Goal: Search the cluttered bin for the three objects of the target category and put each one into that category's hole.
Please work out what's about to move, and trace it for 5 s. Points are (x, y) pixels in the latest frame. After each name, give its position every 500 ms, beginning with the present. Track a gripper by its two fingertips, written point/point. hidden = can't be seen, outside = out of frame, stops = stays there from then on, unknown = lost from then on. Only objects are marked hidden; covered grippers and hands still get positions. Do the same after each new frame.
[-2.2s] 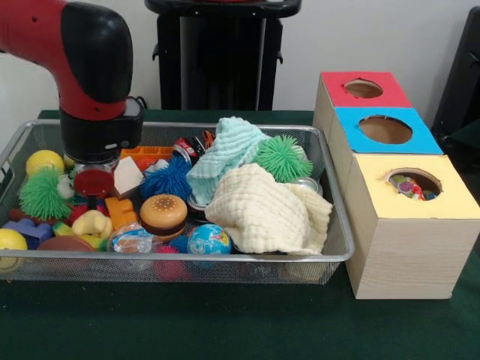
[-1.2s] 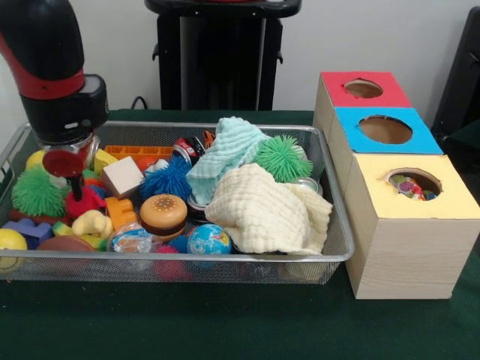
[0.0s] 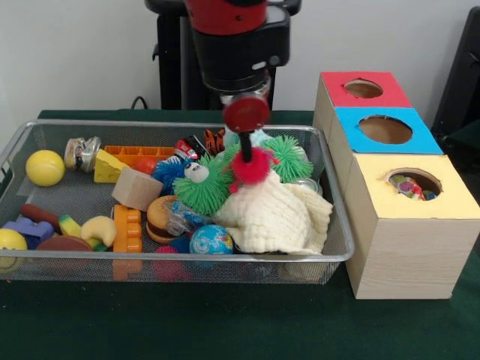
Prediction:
pink, blue and orange spiky toy: (251, 166) (262, 171) (231, 175) (221, 173) (220, 173) (217, 174) stops
green spiky toy with eyes: (204, 185) (211, 190) (198, 195) (196, 196) stops
crushed clear plastic bottle: (185, 218) (179, 223) (171, 229) stops
gripper: (236, 154)/(236, 154) (267, 169)/(267, 169) (210, 180)/(210, 178) (203, 192)/(204, 174) (203, 193)/(204, 175) (195, 181)/(196, 162) (173, 143)/(173, 123) (102, 151)/(106, 131) (50, 178)/(57, 158) (68, 190)/(71, 169) (79, 202)/(81, 182)

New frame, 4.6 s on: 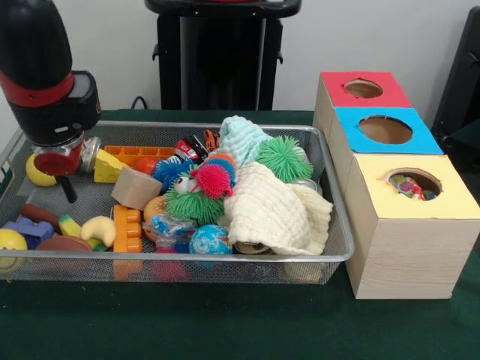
brown toy football: (65, 254) (65, 254) (65, 254) (65, 254) (65, 254) (53, 250) (57, 252) (60, 254) stops
gripper: (71, 192)/(74, 171) (82, 203)/(84, 183) (92, 206)/(93, 186) (96, 208)/(96, 187) (83, 215)/(83, 194) (18, 243)/(14, 224) (19, 244)/(16, 225) (38, 233)/(37, 212) (52, 228)/(51, 206) (64, 229)/(61, 208) (107, 221)/(100, 200)

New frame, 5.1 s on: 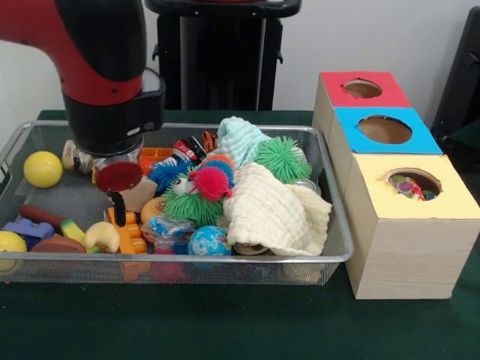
pink, blue and orange spiky toy: (213, 178) (213, 178) (213, 178) (213, 178) (213, 178) (215, 186) stops
wooden cube: (133, 191) (133, 191) (133, 191) (133, 191) (131, 191) (129, 192) (127, 190) (123, 188) (120, 188) stops
crushed clear plastic bottle: (168, 232) (168, 232) (168, 232) (168, 232) (167, 235) (156, 232) (155, 229) (156, 229) (158, 225) (157, 229) (157, 229)
orange toy brick: (129, 243) (129, 243) (129, 243) (129, 243) (127, 242) (126, 242) (126, 242) (127, 241) (126, 235) (119, 229) (119, 229)
gripper: (114, 218)/(106, 197) (137, 203)/(127, 182) (156, 202)/(146, 181) (163, 207)/(154, 186) (157, 231)/(149, 211) (131, 246)/(124, 225) (123, 261)/(117, 241) (113, 261)/(113, 261) (117, 250)/(117, 250) (118, 182)/(118, 182) (107, 125)/(107, 125)

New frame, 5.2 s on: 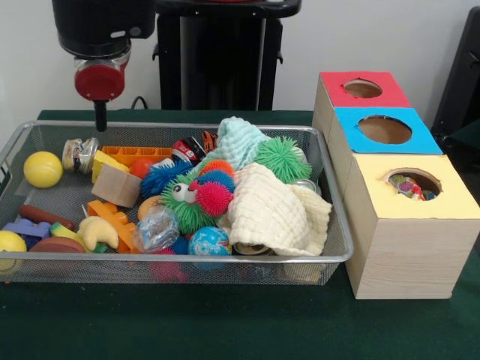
wooden cube: (117, 186) (117, 186) (117, 186) (117, 186) (117, 187) (117, 187) (117, 187) (112, 195) stops
orange toy brick: (119, 229) (119, 229) (119, 229) (119, 229) (119, 229) (118, 230) (116, 232) (117, 235) stops
pale yellow plush toy: (98, 232) (98, 232) (98, 232) (98, 232) (98, 232) (96, 235) (91, 243) (85, 255) (83, 262) (83, 262) (85, 259)
yellow and green sponge: (76, 238) (76, 238) (76, 238) (76, 238) (76, 238) (74, 237) (69, 233) (63, 233) stops
brown toy football: (57, 256) (57, 256) (57, 256) (57, 256) (57, 256) (55, 256) (51, 256) (44, 247) stops
gripper: (96, 122)/(96, 122) (94, 153)/(94, 153) (112, 173)/(112, 173) (114, 176)/(114, 176) (116, 191)/(112, 170) (114, 199)/(110, 178) (94, 243)/(91, 222) (91, 254)/(88, 232) (93, 262)/(92, 253) (95, 259)/(95, 259) (97, 254)/(97, 254)

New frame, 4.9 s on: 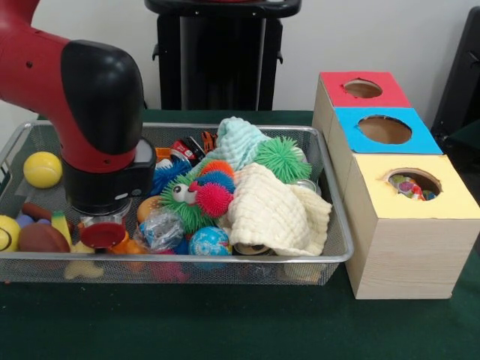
wooden cube: (109, 197) (113, 195) (119, 192) (120, 191) (121, 190) (121, 189) (121, 188) (121, 187) (121, 190) (121, 203) (125, 204)
orange toy brick: (116, 239) (118, 234) (127, 226) (126, 223) (125, 221) (122, 221) (117, 227) (117, 227) (114, 227) (107, 230) (107, 229)
pale yellow plush toy: (83, 262) (91, 248) (101, 238) (101, 243) (103, 243) (103, 243) (103, 242) (103, 242) (104, 244) (107, 250) (109, 250)
toy sausage: (47, 218) (47, 218) (49, 217) (52, 211) (55, 204) (55, 202) (55, 202) (55, 202) (55, 203) (53, 206) (49, 209)
brown toy football: (43, 245) (47, 249) (54, 254) stops
yellow cheese wedge: hidden hidden hidden (108, 168) (108, 168) (108, 168) (108, 168) (107, 168) (100, 174) (83, 194) (79, 201)
crushed silver can: hidden (81, 155) (81, 155) (81, 155) (81, 155) (81, 155) (81, 155) (81, 155) (78, 156) (78, 162) (80, 169)
gripper: (96, 257)/(96, 257) (105, 244)/(105, 244) (115, 231)/(115, 231) (117, 225)/(117, 225) (122, 217)/(122, 217) (127, 203)/(127, 203) (125, 173)/(125, 173) (115, 134)/(115, 134) (119, 168)/(119, 168) (104, 200)/(104, 200) (105, 204)/(105, 204)

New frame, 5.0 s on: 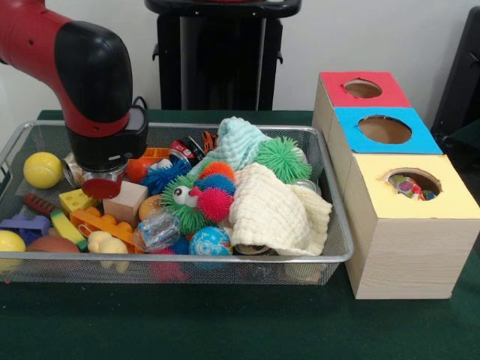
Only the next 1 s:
wooden cube: (125, 204) (135, 206) (131, 208)
gripper: (105, 204)/(105, 204) (112, 209)/(112, 209) (105, 215)/(105, 215)

